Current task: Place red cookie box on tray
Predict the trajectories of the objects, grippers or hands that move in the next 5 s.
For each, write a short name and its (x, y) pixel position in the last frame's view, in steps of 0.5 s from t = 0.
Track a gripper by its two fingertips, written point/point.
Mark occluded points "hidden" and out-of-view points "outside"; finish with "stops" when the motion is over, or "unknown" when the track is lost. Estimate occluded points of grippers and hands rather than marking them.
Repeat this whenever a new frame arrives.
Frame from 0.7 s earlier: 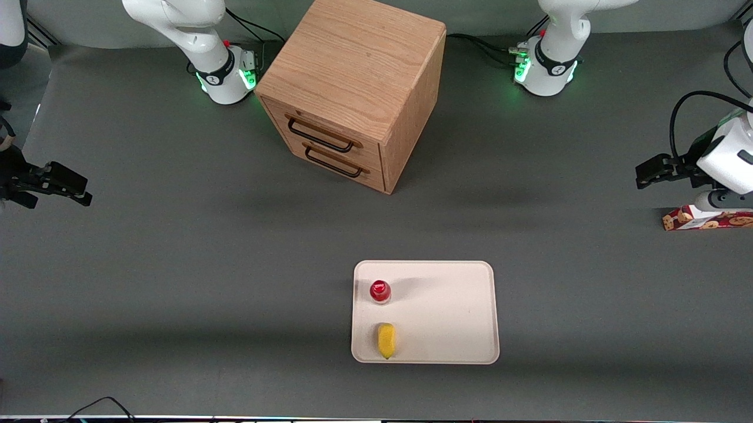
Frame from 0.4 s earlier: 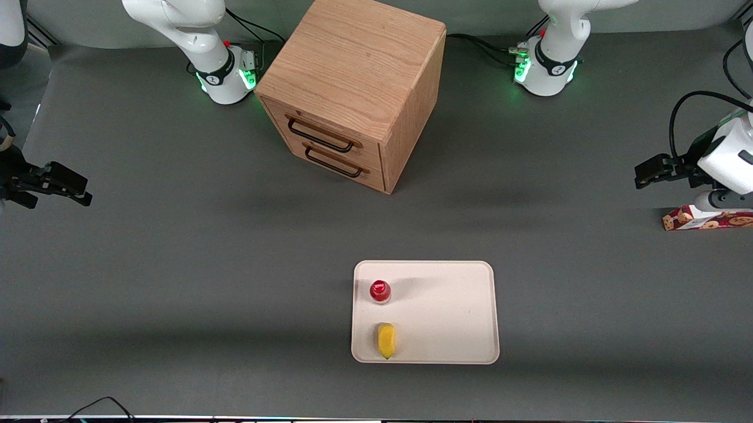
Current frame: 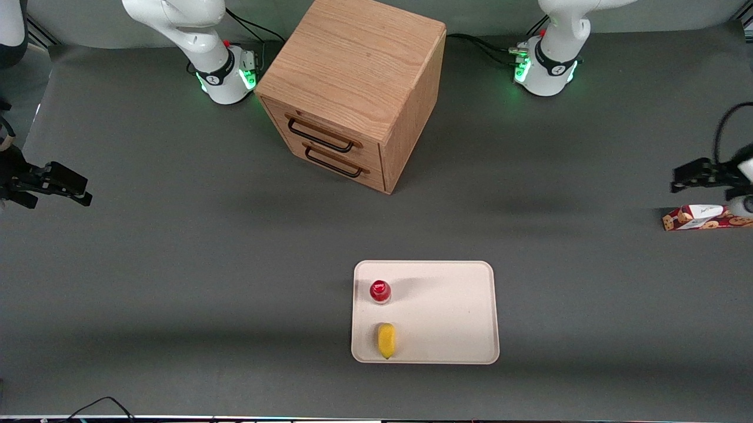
red cookie box: (709, 217) (709, 217) (709, 217) (709, 217) (709, 217) (711, 224) (713, 231) (715, 239) (705, 243) (611, 260) (525, 285)
gripper: (674, 189)/(724, 197) (745, 194)/outside (750, 198)/outside (739, 201)/outside (719, 202)/(735, 233) (718, 205)/(732, 229) (721, 217)/(722, 219) (731, 228)/(732, 230) (711, 239)/(713, 240) (609, 260)/(611, 260) (518, 287)/(520, 287)

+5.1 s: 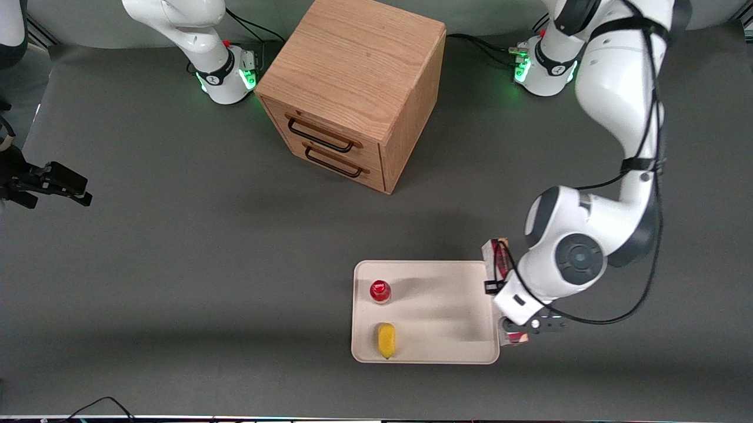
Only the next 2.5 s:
red cookie box: (505, 291) (485, 302) (482, 310) stops
gripper: (504, 292)/(506, 292) (481, 303)/(483, 303) (479, 309)/(483, 310) (492, 306)/(525, 305) (588, 278)/(635, 278) (659, 213)/(712, 213)

